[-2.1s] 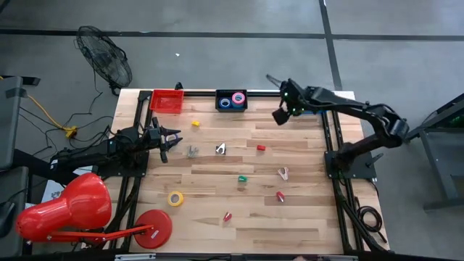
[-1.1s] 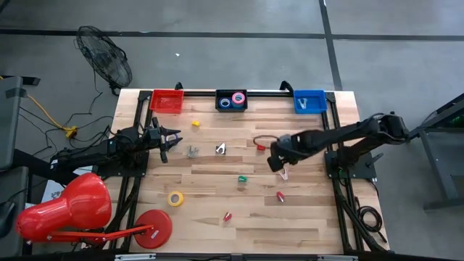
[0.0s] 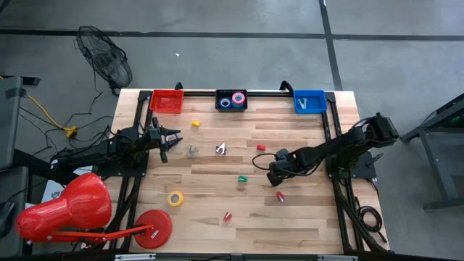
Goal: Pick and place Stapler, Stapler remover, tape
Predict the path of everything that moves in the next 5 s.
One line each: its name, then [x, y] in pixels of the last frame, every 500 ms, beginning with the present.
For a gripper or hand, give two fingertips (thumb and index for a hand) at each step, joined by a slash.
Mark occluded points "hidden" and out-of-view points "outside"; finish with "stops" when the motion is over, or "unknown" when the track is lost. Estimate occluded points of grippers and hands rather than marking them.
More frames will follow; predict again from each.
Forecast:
human hand: outside outside outside outside outside [319, 260]/[330, 259] [315, 254]/[325, 247] [312, 248]/[321, 238] [316, 249]/[324, 239] [321, 258]/[331, 251] outside
robot's right gripper: [275, 177]/[288, 170] [278, 175]/[287, 170] [278, 174]/[283, 171] [277, 160]/[280, 159] [286, 124]/[290, 123] [304, 101]/[308, 102] [300, 95]/[304, 96] [300, 100]/[305, 100] [299, 100]/[308, 101] [300, 96]/[313, 96] [286, 105]/[297, 99]

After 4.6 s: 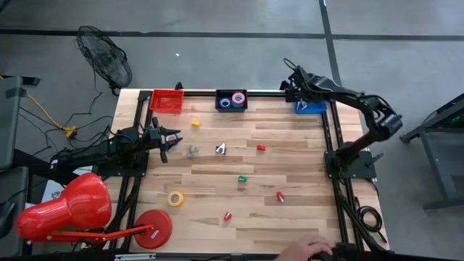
small red stapler: [261, 148] [261, 148] [261, 148] [261, 148] [261, 148] [261, 148] [261, 148] [261, 148] [261, 148] [260, 143] [259, 138]
robot's left gripper: [181, 132]/[182, 138] [181, 132]/[182, 138] [181, 132]/[182, 138] [181, 132]/[182, 138] [181, 132]/[182, 138] [181, 132]/[182, 138] [181, 132]/[182, 138] [181, 132]/[182, 138] [181, 132]/[182, 138] [181, 132]/[182, 138] [174, 118]/[177, 123]
robot's right gripper: [298, 96]/[311, 95] [285, 107]/[295, 100] [275, 142]/[277, 131] [271, 154]/[271, 143] [268, 155]/[269, 144] [264, 158]/[265, 147] [263, 154]/[263, 144] [262, 151]/[263, 145] [262, 150]/[262, 147] [260, 151]/[261, 149] [259, 143]/[260, 141]

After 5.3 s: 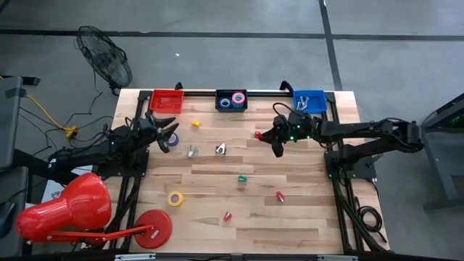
small red stapler: [259, 136] [252, 123] [249, 108] [249, 105] [249, 103] [247, 102] [244, 102] [244, 102] [244, 102] [243, 99] [235, 90]
robot's left gripper: [176, 118]/[179, 124] [200, 115]/[202, 121] [235, 106]/[236, 114] [241, 100]/[243, 110] [245, 94]/[247, 108] [247, 92]/[249, 106] [247, 92]/[249, 107] [247, 93]/[249, 105] [248, 98]/[248, 102] [247, 96]/[248, 100] [237, 86]/[238, 89]
robot's right gripper: [259, 139]/[259, 137] [252, 126]/[252, 124] [250, 111]/[250, 108] [250, 108]/[251, 104] [250, 106]/[251, 102] [250, 106]/[250, 102] [245, 106]/[245, 103] [245, 106]/[246, 102] [245, 106]/[246, 103] [246, 106]/[247, 99] [255, 109]/[258, 100]

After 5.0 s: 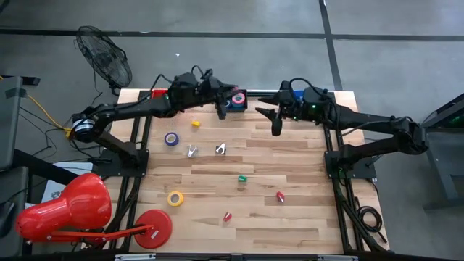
small red stapler: [235, 90] [189, 87] hidden hidden hidden hidden hidden hidden hidden hidden hidden
robot's left gripper: [237, 86]/[238, 89] [190, 83]/[192, 86] [174, 90]/[177, 93] [173, 95]/[175, 98] [172, 97]/[174, 99] [171, 95]/[177, 102] [184, 96]/[190, 103] [201, 98]/[205, 107] [204, 101]/[207, 110] [206, 103]/[209, 112] [207, 104]/[209, 113]
robot's right gripper: [255, 109]/[258, 100] [257, 111]/[259, 103] [258, 107]/[261, 99] [258, 107]/[261, 99] [258, 107]/[261, 99] [258, 109]/[262, 102] [262, 120]/[266, 115] [277, 150]/[282, 145] [285, 168]/[292, 165] [285, 189]/[292, 185] [281, 196]/[287, 192]

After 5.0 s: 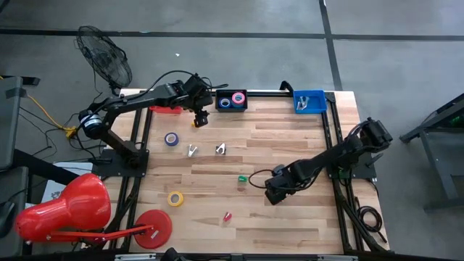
small red and silver stapler: hidden hidden hidden hidden hidden [254, 142] [250, 120] [249, 116] [247, 114] [244, 109] [241, 106]
robot's left gripper: [207, 104]/[209, 113] [205, 105]/[208, 114] [205, 105]/[207, 114] [205, 105]/[207, 115] [212, 108]/[214, 117] [233, 112]/[229, 121] [244, 113]/[239, 124] [244, 110]/[240, 121] [246, 110]/[241, 120] [247, 107]/[243, 118] [248, 103]/[245, 114]
robot's right gripper: [281, 196]/[287, 192] [276, 195]/[282, 191] [276, 198]/[282, 194] [277, 197]/[281, 193] [268, 182]/[270, 180] [252, 140]/[253, 138] [248, 120]/[249, 117] [249, 116]/[249, 113] [247, 114]/[246, 111] [243, 109]/[243, 105] [239, 106]/[239, 102]

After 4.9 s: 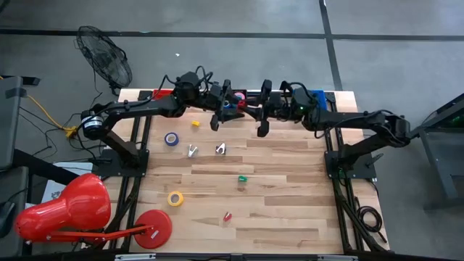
small red and silver stapler: [241, 106] [241, 106] [241, 106] [241, 106] [241, 105] [239, 100] [223, 91] [188, 89] hidden hidden hidden
robot's left gripper: [248, 103]/[245, 114] [248, 103]/[245, 114] [247, 108]/[246, 111] [247, 108]/[246, 112] [247, 107]/[246, 111] [246, 103]/[246, 106] [228, 89]/[229, 92] [185, 89]/[187, 91] [168, 95]/[171, 96] [161, 100]/[165, 101] [163, 101]/[167, 103]
robot's right gripper: [239, 106]/[239, 103] [238, 108]/[239, 105] [238, 110]/[238, 107] [238, 111]/[238, 107] [238, 114]/[239, 104] [243, 108]/[245, 96] [260, 94]/[266, 84] [264, 95]/[270, 85] stops

